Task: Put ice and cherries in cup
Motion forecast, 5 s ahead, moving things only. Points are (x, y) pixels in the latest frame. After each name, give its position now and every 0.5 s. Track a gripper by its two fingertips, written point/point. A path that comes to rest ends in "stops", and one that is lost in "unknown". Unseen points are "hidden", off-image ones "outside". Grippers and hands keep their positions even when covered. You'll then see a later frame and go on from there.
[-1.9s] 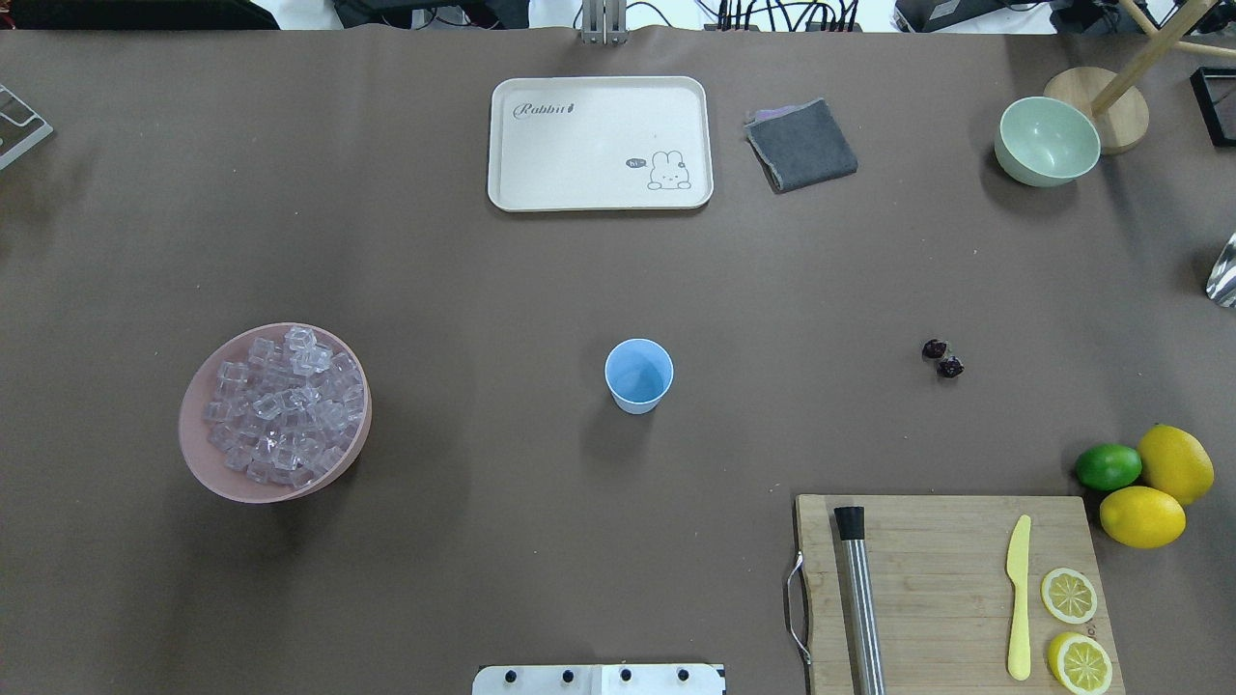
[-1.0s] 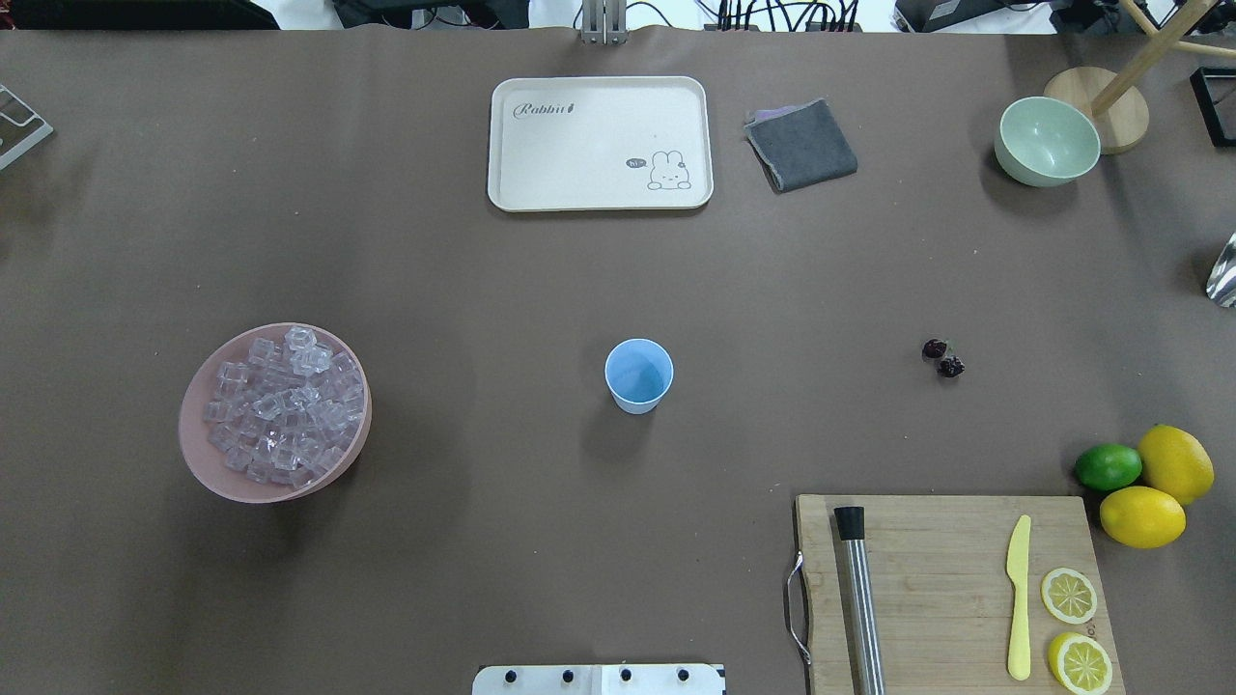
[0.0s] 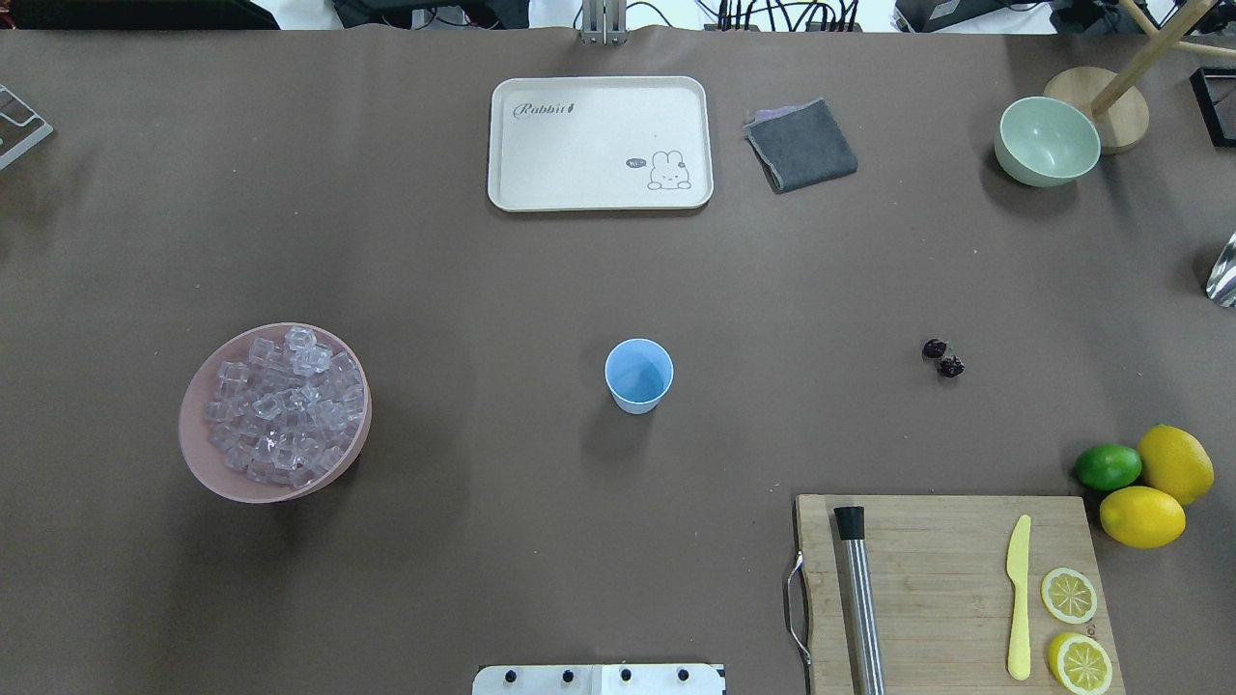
robot's left gripper: outside outside outside (56, 249)/(121, 261) (207, 309)/(279, 313) (287, 336)/(362, 352) (289, 344)/(355, 377) (285, 334)/(346, 367) (269, 322)/(330, 352) (267, 315)/(330, 344) (279, 330)/(341, 362)

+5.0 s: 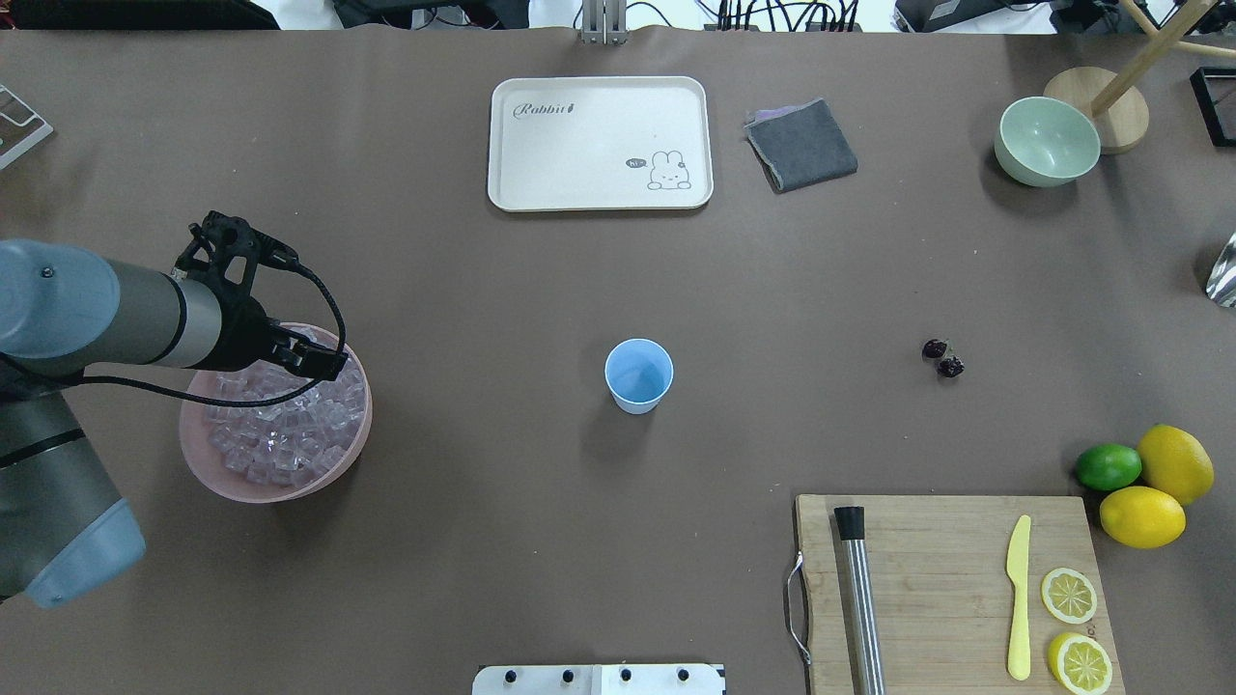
clear ice cube: (305, 400) (305, 400) hidden hidden hidden hidden hidden (315, 396) (315, 395) (315, 394) (331, 382)
robot's left gripper: (279, 330)/(340, 361) (285, 346)/(346, 378) (252, 361)/(313, 394) (258, 364)/(319, 396) (264, 364)/(325, 396) (279, 367)/(331, 395) (292, 372)/(327, 391) (297, 374)/(324, 388) stops

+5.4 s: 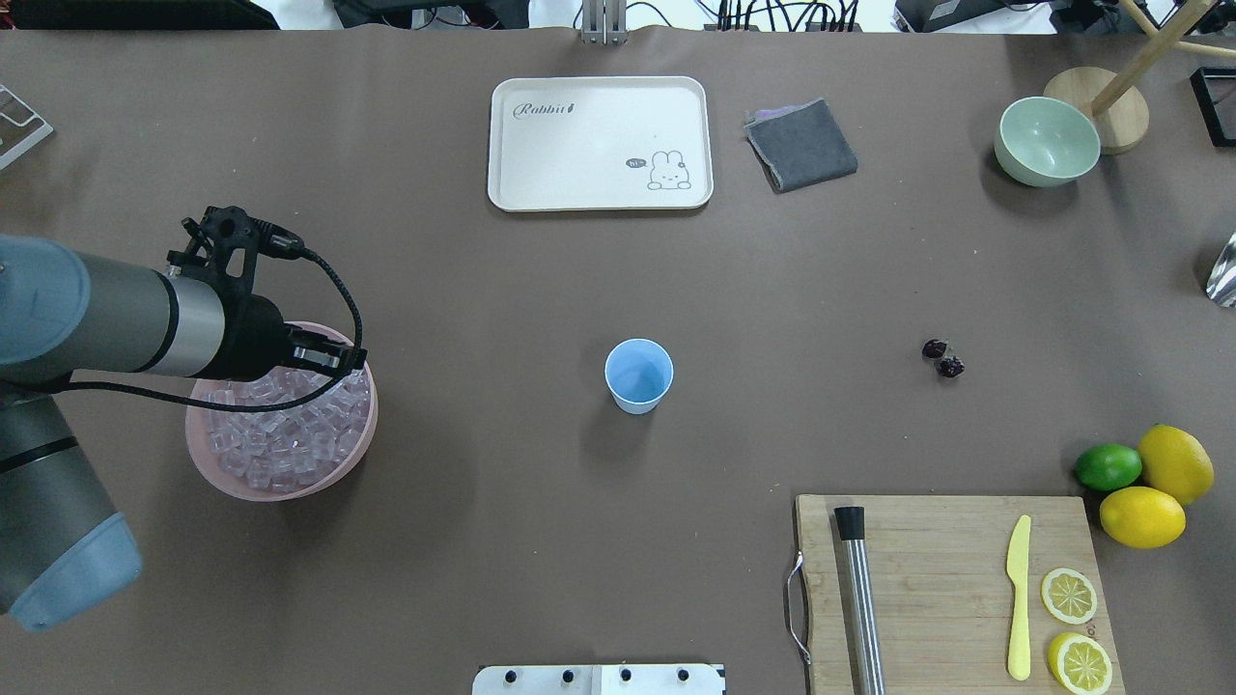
clear ice cube: (353, 365) (510, 334) (614, 328) (654, 342) (652, 362) (631, 384) stops
robot's left gripper: (347, 352)/(364, 358) (504, 318)/(523, 318) (603, 331)/(622, 328) (629, 341)/(649, 339) (612, 360)/(666, 355) (553, 368)/(626, 363) (401, 367)/(477, 375) (313, 354)/(386, 377) (296, 357)/(355, 388) (298, 359)/(349, 392) (303, 364)/(344, 390)

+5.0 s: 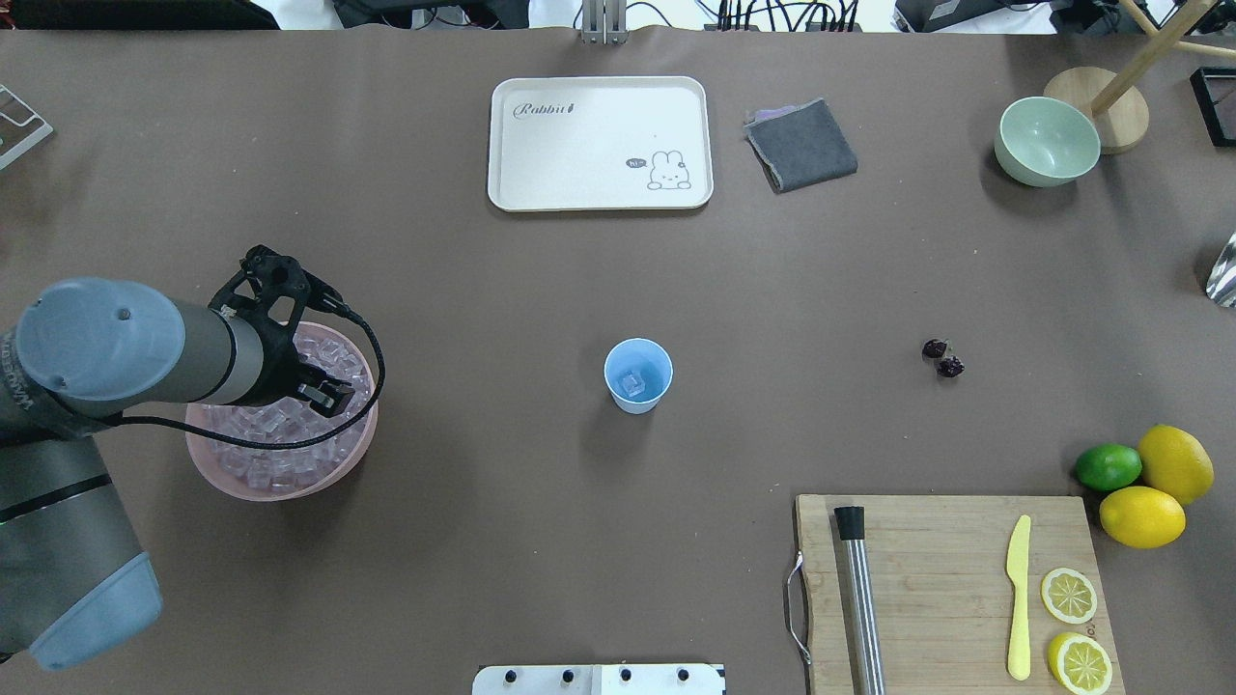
clear ice cube: (340, 405) (340, 405) (337, 401) (336, 400) (354, 383) (444, 352) (561, 343) (644, 364) hidden hidden (635, 376)
robot's left gripper: (303, 364)/(344, 390) (301, 362)/(341, 387) (303, 362)/(338, 384) (312, 368)/(330, 379) (320, 361)/(339, 372) (428, 339)/(449, 343) (536, 339)/(557, 339) (610, 360)/(631, 357) (633, 372)/(654, 368) (614, 372)/(671, 362) (565, 384)/(638, 374)

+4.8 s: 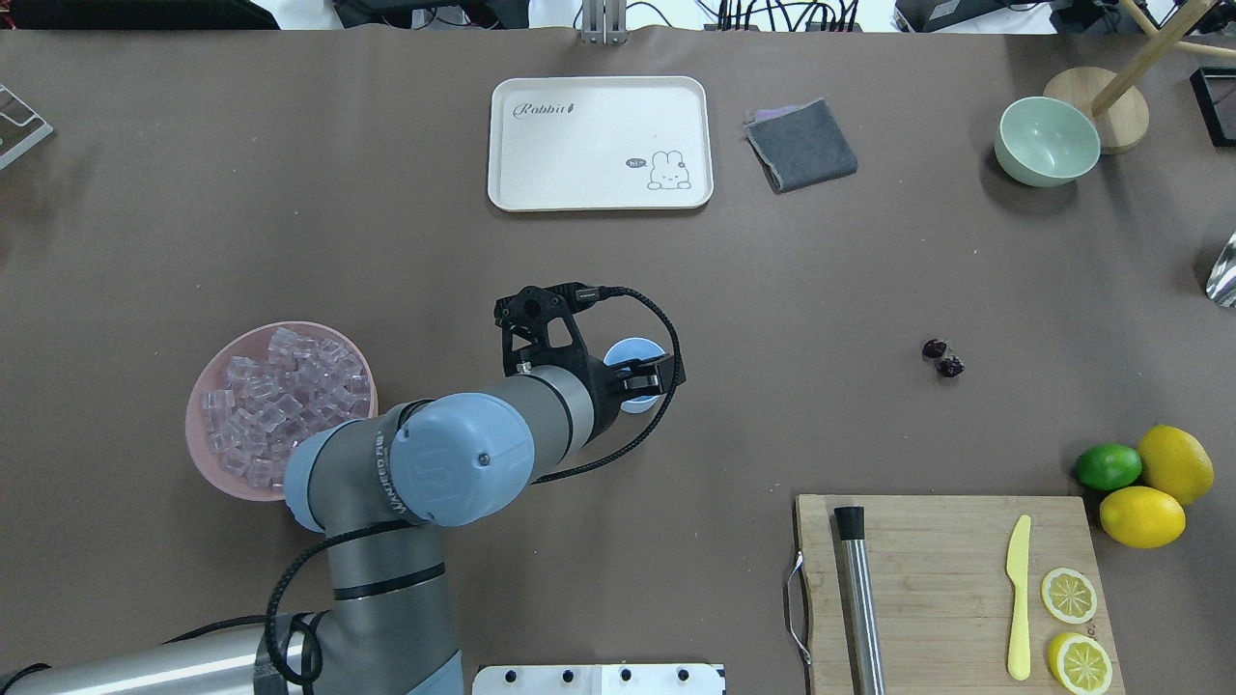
robot's left gripper: (588, 378)/(661, 366) (490, 397)/(564, 401) (352, 377)/(425, 381) (272, 349)/(347, 347) (248, 347)/(326, 347) (262, 351)/(333, 361) (264, 346)/(324, 361) (259, 347)/(318, 363) stops

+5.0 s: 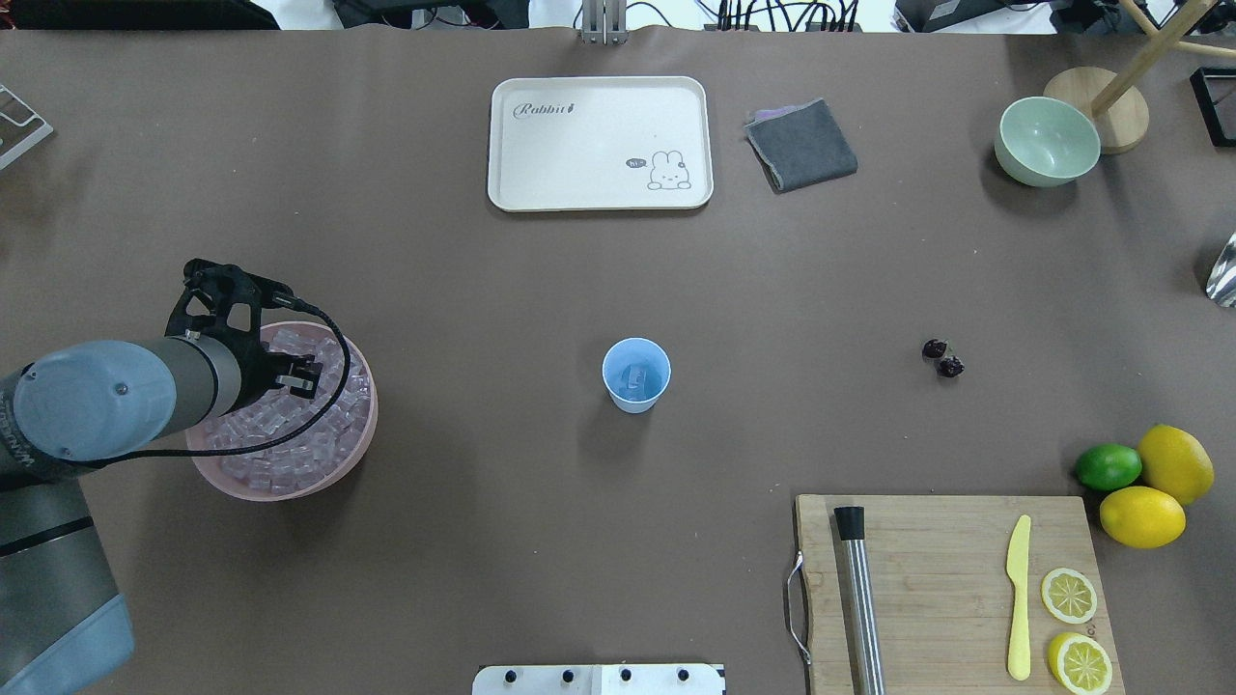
robot's left gripper: (267, 352)/(308, 364) (269, 360)/(314, 373) (270, 364)/(315, 378) (279, 368)/(311, 378) (295, 371)/(301, 373) (293, 364)/(298, 365) (219, 331)/(267, 342) (167, 327)/(233, 370) (187, 350)/(233, 410) (211, 385)/(244, 435) (207, 407)/(235, 452)

